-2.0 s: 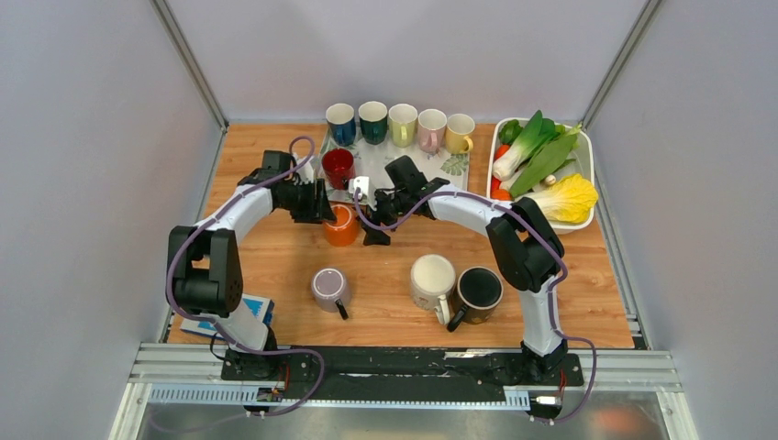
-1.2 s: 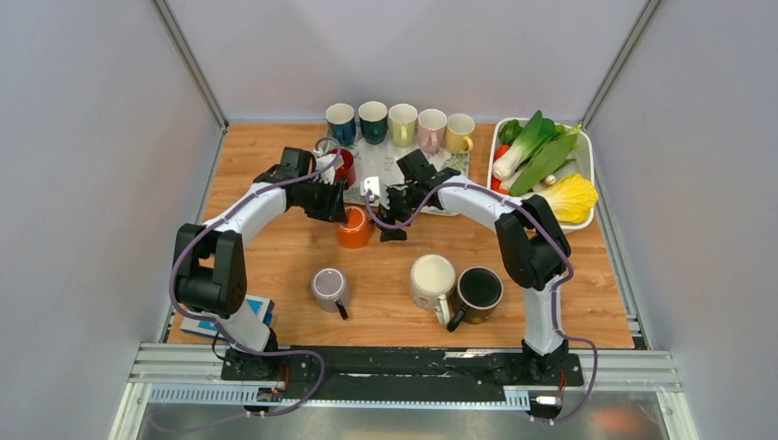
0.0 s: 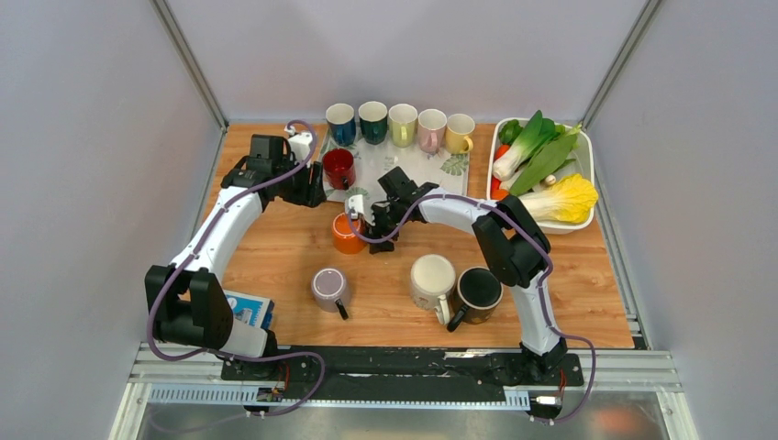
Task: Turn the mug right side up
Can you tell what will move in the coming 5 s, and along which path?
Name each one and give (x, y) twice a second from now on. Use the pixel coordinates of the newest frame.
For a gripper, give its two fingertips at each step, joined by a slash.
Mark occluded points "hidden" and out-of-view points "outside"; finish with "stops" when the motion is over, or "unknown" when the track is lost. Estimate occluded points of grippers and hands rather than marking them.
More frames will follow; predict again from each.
orange mug: (349, 233) (346, 229) (362, 190) (363, 176) (363, 174) (359, 180) (356, 199) (358, 214) (362, 227) (361, 223) (363, 201)
robot's left gripper: (309, 194)/(326, 199) (305, 196)/(322, 201) (309, 194)/(322, 210) (339, 183)/(345, 202) (355, 171)/(357, 177) (349, 177)/(349, 177) (349, 185)/(349, 185) (355, 225)/(355, 225) (355, 221)/(355, 221) (355, 217)/(355, 218) (319, 150)/(334, 160)
robot's right gripper: (371, 252)/(370, 233) (366, 238)/(366, 235) (375, 217)/(376, 215) (374, 192)/(373, 191) (374, 196)/(374, 195) (376, 197)/(375, 189) (390, 214)/(390, 177) (395, 233)/(390, 205) (387, 235)/(382, 215) (383, 228)/(382, 224) (378, 207)/(379, 203)

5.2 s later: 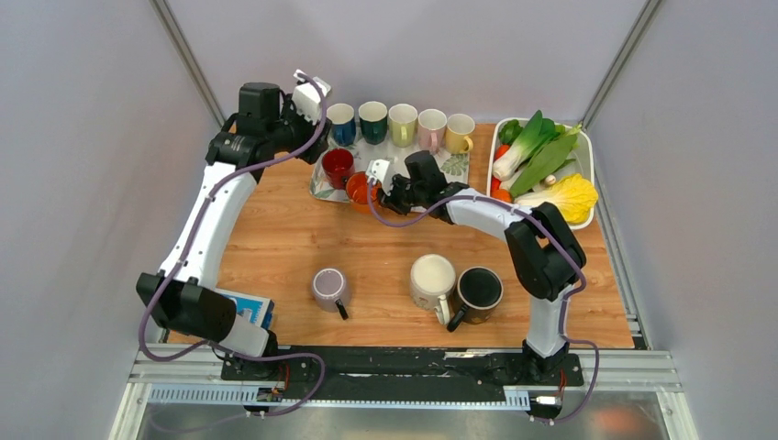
orange mug: (363, 192) (382, 170) (379, 167) (376, 167) (376, 167) (375, 167) (373, 167) (372, 167) stops
robot's left gripper: (310, 133)/(328, 146) (300, 150)/(319, 162) (291, 150)/(312, 163) (295, 151)/(315, 163) (298, 152)/(317, 164) (298, 153)/(317, 165) (300, 154)/(318, 165) (306, 177)/(322, 190) (307, 185)/(322, 197) (307, 195)/(322, 208) (317, 241)/(323, 262)
robot's right gripper: (381, 204)/(383, 200) (392, 188)/(395, 186) (385, 186)/(389, 184) (377, 180)/(393, 175) (396, 168)/(412, 163) (391, 182)/(407, 177) (392, 181)/(408, 175) (383, 184)/(392, 172) (380, 186)/(389, 172) (373, 189)/(382, 175) (386, 198)/(398, 179)

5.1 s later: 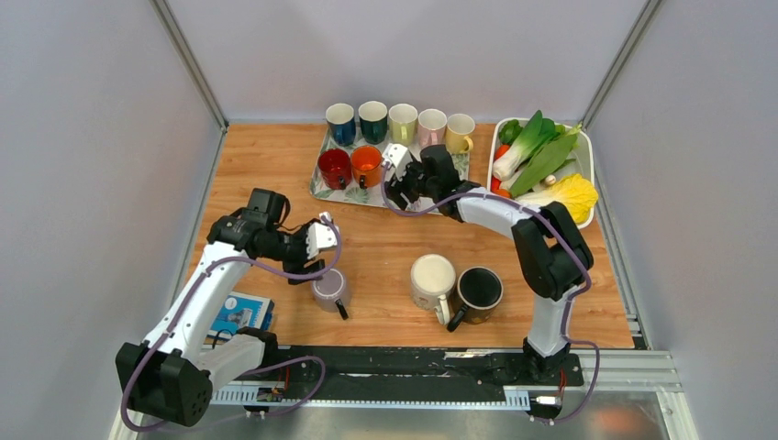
lilac mug: (331, 289) (331, 289) (341, 267) (353, 243) (354, 239) (354, 237) (353, 234) (353, 232) (353, 214) (353, 193) (354, 174)
robot's left gripper: (320, 254)/(322, 278) (326, 277)/(319, 306) (330, 245)/(334, 271) (331, 214)/(350, 232) (297, 210)/(321, 222) (297, 209)/(319, 219) (302, 208)/(324, 219) (306, 208)/(325, 221) (310, 213)/(325, 235) (318, 196)/(329, 221) (330, 176)/(336, 190)
robot's right gripper: (385, 196)/(397, 175) (390, 212)/(402, 189) (388, 224)/(400, 199) (373, 242)/(385, 213) (359, 257)/(374, 230) (364, 253)/(377, 226) (366, 250)/(373, 232) (369, 242)/(371, 239) (373, 239)/(374, 237) (371, 194)/(372, 193) (369, 189)/(370, 187)

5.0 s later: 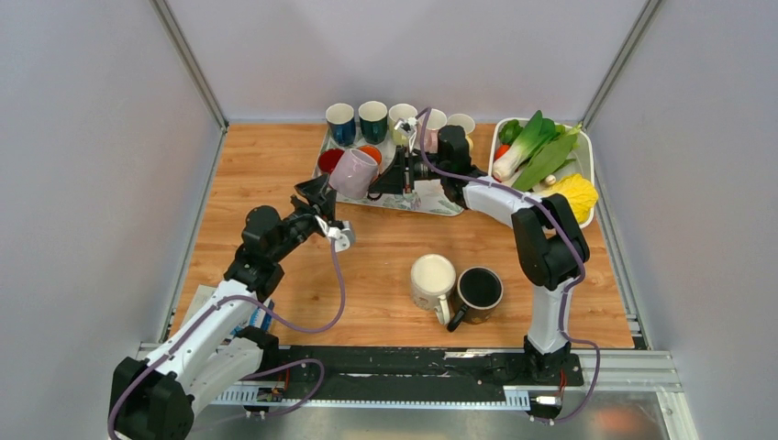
lilac mug: (354, 174) (359, 170) (361, 169) (357, 182) (352, 200) (350, 214) (350, 216) (350, 219) (371, 198) (395, 174) (402, 164)
robot's left gripper: (329, 175)/(336, 190) (339, 180)/(343, 195) (344, 170)/(346, 177) (349, 165)/(349, 165) (335, 170)/(335, 170) (341, 201)/(341, 201) (345, 206)/(345, 206) (343, 205)/(348, 210) (330, 175)/(351, 191) (328, 164)/(349, 179) (321, 160)/(343, 174)
robot's right gripper: (369, 188)/(370, 187) (373, 186)/(374, 185) (374, 187)/(374, 186) (373, 186)/(375, 181) (392, 179)/(401, 154) (387, 227)/(382, 190) (383, 228)/(378, 204) (378, 218)/(377, 213) (405, 215)/(406, 210) (422, 181)/(425, 179) (410, 189)/(414, 188)

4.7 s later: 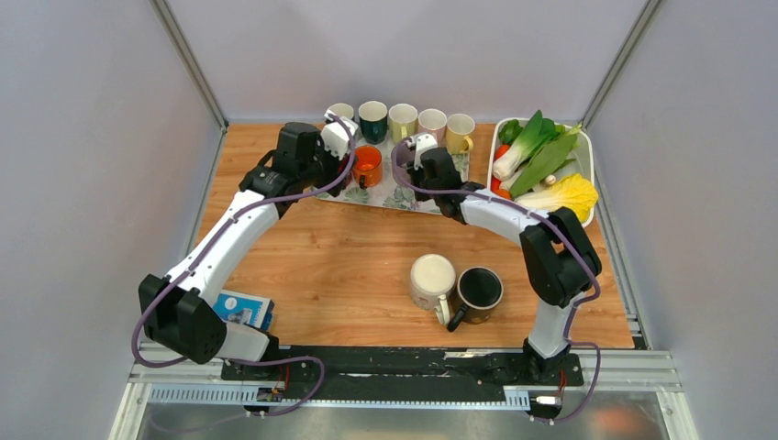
lilac mug: (406, 163) (400, 164) (397, 165) (398, 167) (399, 169) (398, 169) (398, 169) (393, 169) stops
robot's left gripper: (325, 162)/(346, 177) (320, 160)/(341, 175) (319, 163)/(341, 177) (321, 164)/(342, 178) (322, 164)/(342, 178) (322, 167)/(338, 181) (319, 177)/(335, 191) (318, 179)/(334, 193) (318, 178)/(334, 193) (330, 192)/(344, 210) (343, 195)/(354, 214)
robot's right gripper: (413, 185)/(417, 184) (411, 187)/(415, 186) (405, 188)/(409, 188) (394, 190)/(410, 188) (419, 177)/(439, 175) (415, 195)/(425, 180) (415, 191)/(420, 175) (403, 193)/(407, 179) (406, 199)/(412, 180) (423, 201)/(432, 169) (440, 263)/(438, 231)

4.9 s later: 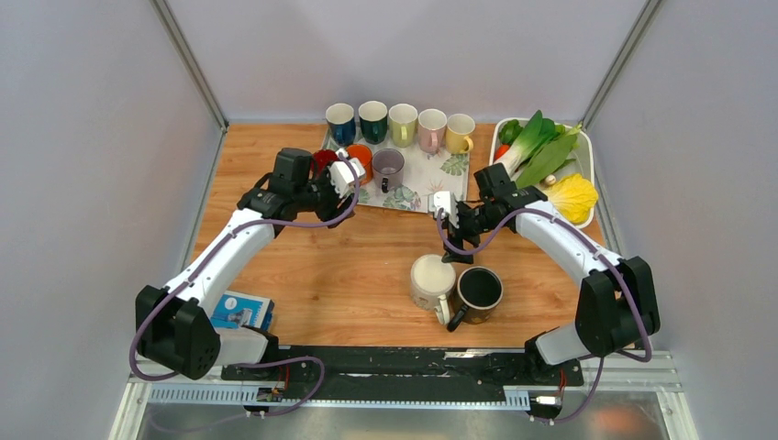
cream floral mug: (433, 283) (427, 279) (419, 276) (406, 276) (398, 276) (397, 276) (397, 276) (399, 274) (401, 256) (391, 242) (374, 239)
robot's left gripper: (343, 194)/(354, 213) (338, 201)/(349, 220) (335, 206)/(347, 225) (335, 207)/(346, 226) (338, 229)/(348, 247) (355, 252)/(361, 262) (358, 274)/(364, 270) (379, 271)/(385, 267) (395, 251)/(395, 251) (377, 237)/(377, 237) (358, 247)/(358, 247)
robot's right gripper: (442, 260)/(441, 229) (422, 264)/(415, 233) (391, 244)/(385, 214) (402, 255)/(396, 226) (405, 242)/(401, 212) (408, 245)/(406, 214) (409, 232)/(412, 201) (413, 234)/(417, 202) (418, 228)/(423, 196) (421, 227)/(425, 199) (406, 236)/(404, 211)

